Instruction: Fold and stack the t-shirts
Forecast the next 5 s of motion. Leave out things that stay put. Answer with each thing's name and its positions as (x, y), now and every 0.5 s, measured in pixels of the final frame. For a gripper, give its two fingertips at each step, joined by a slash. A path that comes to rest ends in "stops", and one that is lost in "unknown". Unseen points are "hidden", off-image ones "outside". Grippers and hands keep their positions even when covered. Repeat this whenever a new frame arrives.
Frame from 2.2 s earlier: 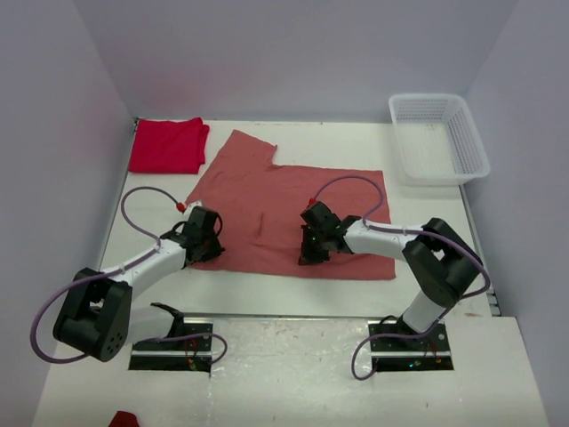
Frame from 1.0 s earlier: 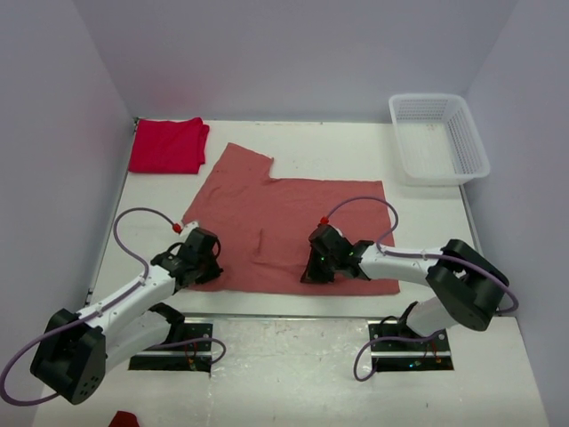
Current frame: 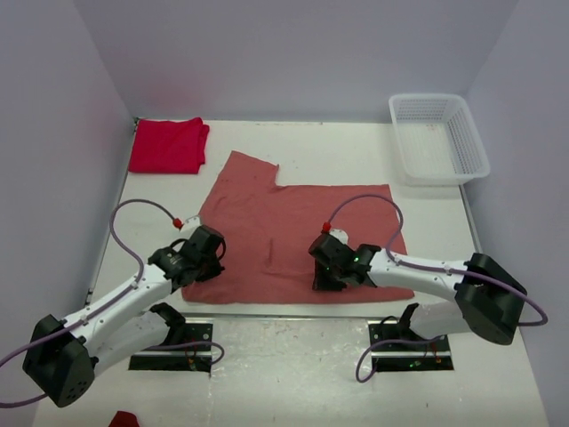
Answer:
robot's left gripper: (217, 269)/(217, 269) (224, 210)/(236, 207) (216, 154)/(227, 153) (227, 148)/(239, 148) (230, 151)/(243, 152) (234, 153)/(240, 153) (238, 153)/(238, 153) (241, 152)/(241, 152) (226, 151)/(226, 151) (219, 150)/(219, 150) (221, 151)/(221, 151)
robot's right gripper: (314, 287)/(320, 288) (300, 239)/(327, 238) (345, 172)/(372, 178) (348, 180)/(372, 186) (354, 178)/(378, 184) (366, 178)/(390, 187) (367, 192)/(388, 201) (373, 176)/(387, 183) (372, 187)/(391, 192) (369, 175)/(388, 180) (363, 173)/(381, 177)

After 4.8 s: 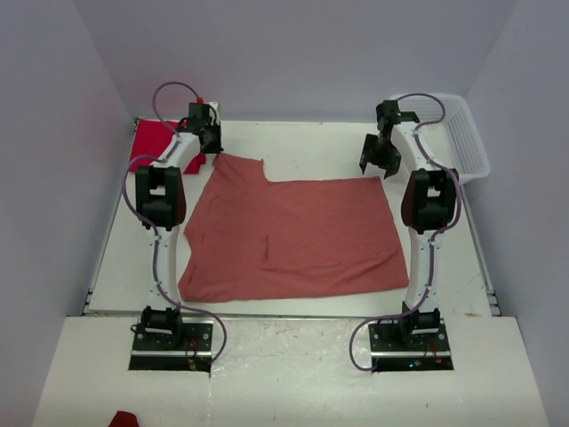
robot's left gripper: (220, 151)/(220, 151) (220, 151)/(220, 151) (220, 144)/(220, 144) (221, 146)/(221, 146) (223, 148)/(223, 148) (225, 148)/(225, 148) (226, 148)/(226, 148) (218, 143)/(234, 141) (219, 125)/(228, 124) (232, 211)/(232, 211) (229, 231)/(229, 231)
robot's right gripper: (365, 173)/(384, 178) (359, 173)/(378, 178) (356, 175)/(379, 182) (355, 179)/(378, 187) (355, 164)/(381, 164) (359, 179)/(381, 177) (348, 185)/(367, 188) (338, 177)/(361, 180) (342, 179)/(342, 179) (340, 243)/(340, 243) (327, 251)/(327, 251)

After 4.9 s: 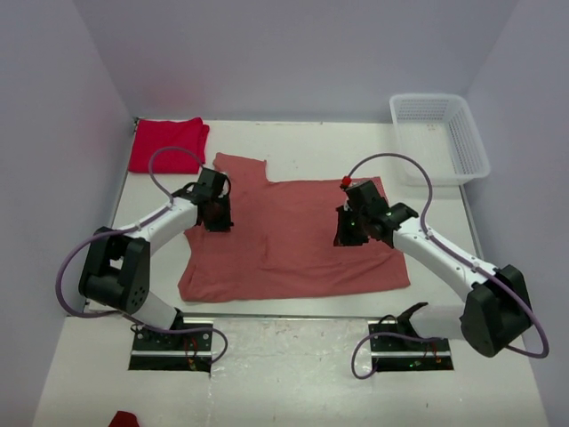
salmon pink t-shirt: (287, 233) (287, 233) (285, 234) (278, 235) (275, 233) stops
robot's left gripper: (229, 229)/(229, 229) (227, 235)/(227, 235) (226, 239)/(226, 239) (212, 238)/(212, 238) (203, 239)/(203, 239) (202, 194)/(203, 193) (215, 146)/(222, 145) (223, 132)/(230, 131) (231, 132)/(238, 131) (233, 130)/(241, 129) (236, 126)/(244, 125)
robot's right gripper: (334, 243)/(334, 243) (311, 270)/(311, 270) (301, 275)/(301, 275) (294, 273)/(294, 273) (290, 272)/(290, 272) (282, 242)/(308, 235) (337, 173)/(358, 175) (339, 162)/(361, 166) (347, 172)/(365, 176) (347, 173)/(368, 180) (349, 179)/(369, 187)

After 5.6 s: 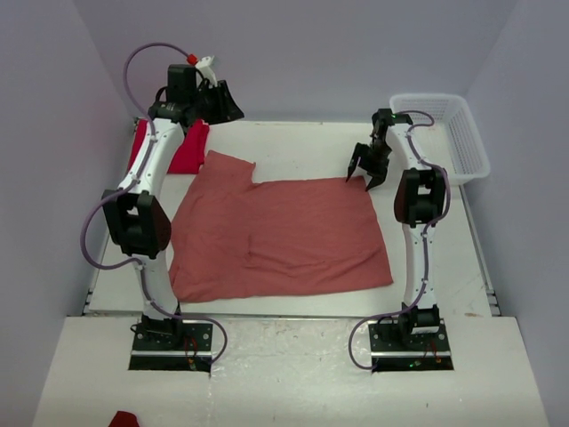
robot's left gripper: (234, 116)/(243, 115) (233, 124)/(242, 122) (234, 128)/(243, 126) (236, 128)/(244, 126) (236, 128)/(245, 126) (236, 129)/(246, 127) (237, 133)/(246, 131) stops
robot's right gripper: (348, 182)/(366, 190) (348, 183)/(369, 192) (344, 166)/(369, 169) (344, 172)/(370, 170) (344, 173)/(369, 173) (344, 178)/(370, 181) (337, 168)/(361, 175) (339, 166)/(361, 179) (337, 171)/(362, 179) (347, 177)/(373, 176) (347, 176)/(367, 175)

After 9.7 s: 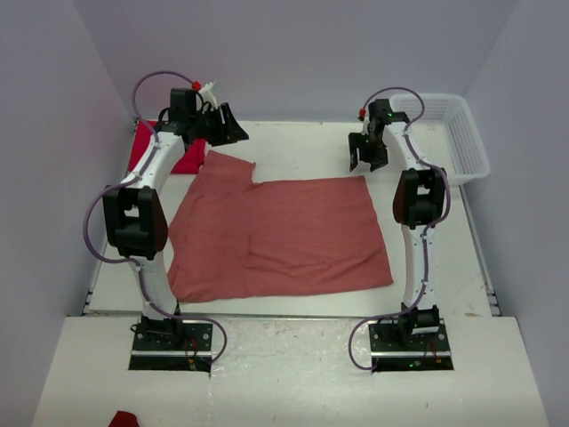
salmon pink t-shirt: (272, 232) (272, 232) (272, 232) (272, 232) (272, 232) (272, 232) (269, 233) (267, 234) (259, 236) stops
robot's left gripper: (238, 140)/(248, 137) (238, 140)/(248, 137) (241, 149)/(251, 147) (245, 182)/(245, 182) (237, 220)/(237, 220) (218, 248)/(218, 248) (218, 262)/(218, 262) (215, 265)/(215, 265) (189, 269)/(189, 269) (181, 269)/(181, 269) (173, 271)/(173, 271)
robot's right gripper: (352, 170)/(370, 171) (352, 175)/(369, 177) (349, 143)/(366, 143) (336, 224)/(336, 224) (341, 269)/(341, 269) (331, 279)/(331, 279) (323, 284)/(323, 284) (310, 284)/(310, 284) (300, 288)/(300, 288) (296, 295)/(296, 295) (312, 295)/(312, 295)

